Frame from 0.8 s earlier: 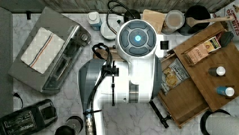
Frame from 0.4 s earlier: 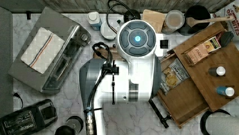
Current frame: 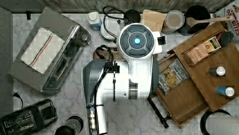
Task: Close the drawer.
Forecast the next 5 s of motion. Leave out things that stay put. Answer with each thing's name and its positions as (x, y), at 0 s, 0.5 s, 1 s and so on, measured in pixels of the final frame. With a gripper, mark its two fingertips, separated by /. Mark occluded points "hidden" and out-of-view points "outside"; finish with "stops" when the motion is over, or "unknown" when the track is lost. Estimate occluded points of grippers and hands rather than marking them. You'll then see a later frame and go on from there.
wooden drawer with black handle: (175, 91) (175, 91) (175, 91) (175, 91) (175, 91) (177, 89) (180, 87) (188, 82) (196, 77) (203, 73) (205, 72)
gray bag of chips: (171, 76) (171, 76) (171, 76) (171, 76) (171, 76) (174, 75) (176, 73) hidden hidden hidden hidden
gripper: (130, 52)/(127, 50) (129, 56)/(126, 56) (127, 75)/(124, 75) (128, 92)/(125, 93) (140, 104)/(138, 105) (154, 102)/(151, 104) (154, 99)/(152, 100) (157, 98)/(155, 99) (171, 89)/(169, 91) (180, 83)/(178, 85) (181, 82)/(179, 84)

